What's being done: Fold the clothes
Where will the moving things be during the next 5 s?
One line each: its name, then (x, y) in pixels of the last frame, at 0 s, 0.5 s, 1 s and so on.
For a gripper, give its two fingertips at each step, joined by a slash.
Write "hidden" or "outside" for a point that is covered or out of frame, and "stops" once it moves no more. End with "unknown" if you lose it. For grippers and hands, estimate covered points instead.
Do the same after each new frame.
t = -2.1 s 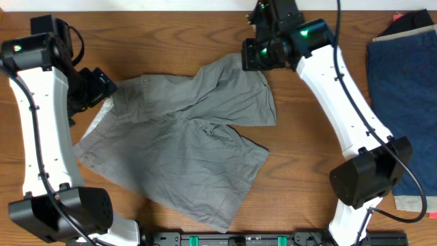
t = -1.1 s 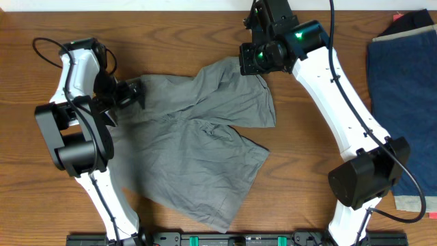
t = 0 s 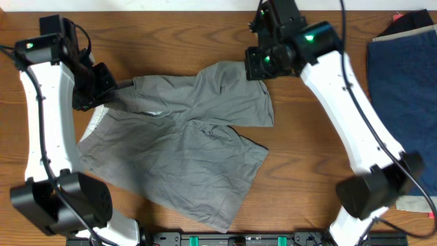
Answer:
grey shorts: (184, 141) (173, 152) (157, 165) (150, 170) (143, 174) (139, 177) stops
robot's left gripper: (109, 97)/(110, 97) (83, 115)/(84, 114) (54, 132)/(55, 132) (38, 155)/(39, 154) (22, 171)/(23, 170) (22, 171)/(23, 170) (25, 174)/(26, 173) stops
robot's right gripper: (251, 71)/(251, 71) (222, 121)/(222, 121) (199, 154)/(199, 154) (204, 176)/(204, 176) (208, 188)/(208, 188) (212, 208)/(212, 208) (214, 219)/(220, 215) (210, 178)/(240, 169) (211, 191)/(229, 184) (199, 220)/(218, 211) (198, 219)/(213, 213)

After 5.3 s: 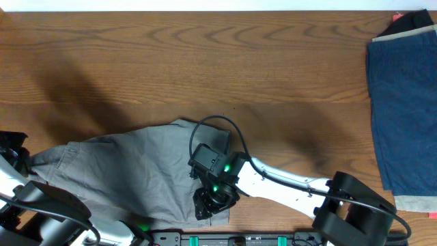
grey shorts: (139, 178) (139, 178) (141, 179) (141, 181) (141, 181) (141, 181) (140, 182) (152, 173) (171, 158) (203, 143) (231, 135)
robot's left gripper: (25, 174)/(26, 173) (25, 174)/(26, 173) (26, 173)/(26, 173) (26, 174)/(26, 173) (26, 174)/(26, 173) (26, 174)/(26, 173) (26, 174)/(26, 173) (27, 173)/(27, 172) (44, 158)/(44, 157) (96, 133)/(97, 132) (137, 141)/(137, 140)
robot's right gripper: (197, 218)/(211, 213) (206, 216)/(206, 216) (228, 208)/(228, 208) (218, 230)/(218, 230) (210, 225)/(233, 216) (216, 183)/(245, 178) (200, 193)/(224, 189) (214, 186)/(214, 186) (242, 150)/(242, 150) (278, 131)/(278, 131) (308, 111)/(308, 111)

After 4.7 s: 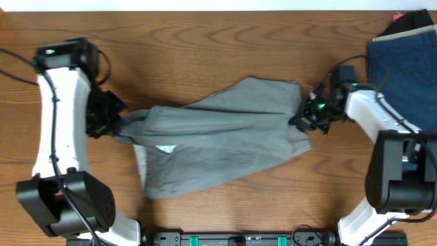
grey shorts: (218, 137) (239, 134) (256, 135) (262, 140) (269, 139) stops
robot's left gripper: (115, 134)/(116, 133) (146, 143)/(147, 142) (167, 151)/(168, 151) (167, 169)/(168, 169) (184, 174)/(185, 174) (170, 188)/(189, 186) (178, 183)/(206, 181) stops
robot's right gripper: (294, 121)/(294, 121) (312, 113)/(312, 113) (324, 114)/(324, 114) (334, 117)/(334, 117) (338, 119)/(338, 119) (330, 117)/(351, 136) (340, 114)/(365, 134) (328, 131)/(354, 152) (333, 148)/(346, 160) (335, 149)/(344, 157) (335, 148)/(345, 157)

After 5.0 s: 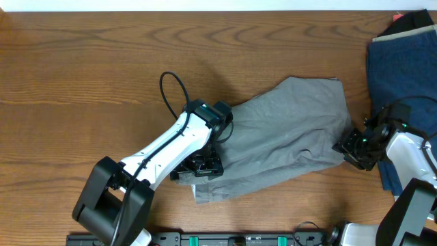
grey shorts: (272, 139) (272, 139) (272, 139) (283, 137) (296, 134) (304, 132) stops
robot's left gripper: (180, 181)/(210, 179) (180, 181)/(210, 179) (180, 182)/(209, 180) (179, 182)/(209, 180) (179, 182)/(209, 180) (179, 182)/(209, 180) (179, 182)/(209, 180) (193, 184)/(223, 182) (211, 181)/(245, 180) (210, 161)/(241, 156) (219, 160)/(243, 155)
robot's right gripper: (335, 148)/(345, 157) (336, 156)/(338, 157) (343, 148)/(343, 148) (365, 120)/(365, 120) (386, 104)/(386, 104) (404, 110)/(404, 110) (389, 113)/(403, 126) (371, 105)/(392, 126) (362, 104)/(384, 123) (357, 103)/(382, 124) (356, 104)/(382, 125)

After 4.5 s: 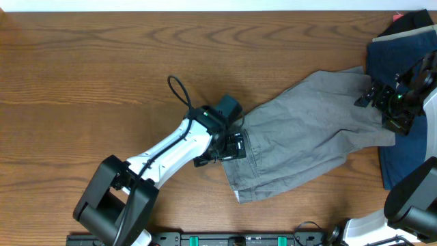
grey shorts: (307, 131) (307, 131) (299, 132) (259, 139) (218, 137) stops
robot's left gripper: (210, 161)/(241, 156) (219, 160)/(243, 155) (230, 160)/(231, 159) (179, 161)/(180, 161) (119, 132)/(146, 122) (104, 143)/(141, 130) (160, 157)/(186, 153) (177, 171)/(180, 170) (177, 179)/(179, 179) (166, 197)/(167, 197) (164, 169)/(172, 166)
robot's right gripper: (357, 103)/(382, 124) (356, 104)/(382, 125) (356, 104)/(382, 125) (356, 104)/(382, 125) (356, 104)/(382, 125) (356, 104)/(382, 125) (350, 105)/(368, 123) (288, 139)/(288, 139) (275, 156)/(276, 156) (305, 159)/(305, 159) (287, 133)/(295, 135)

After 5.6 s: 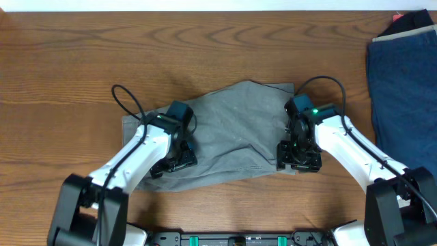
grey shorts: (215, 137) (215, 137) (234, 140) (238, 141) (238, 141) (230, 144) (221, 148) (212, 151) stops
robot's left gripper: (163, 172)/(188, 165) (164, 173)/(189, 166) (169, 178)/(172, 178) (165, 177)/(166, 177) (197, 162)/(198, 162) (196, 171)/(198, 171) (166, 176)/(168, 175) (154, 175)/(155, 175) stops
robot's right gripper: (279, 169)/(298, 171) (287, 170)/(287, 170) (317, 158)/(317, 158) (309, 147)/(344, 156) (287, 109)/(314, 113) (288, 122)/(310, 124) (304, 124)/(304, 124) (283, 134)/(299, 136) (269, 149)/(286, 149) (271, 149)/(283, 150) (284, 149)/(284, 149)

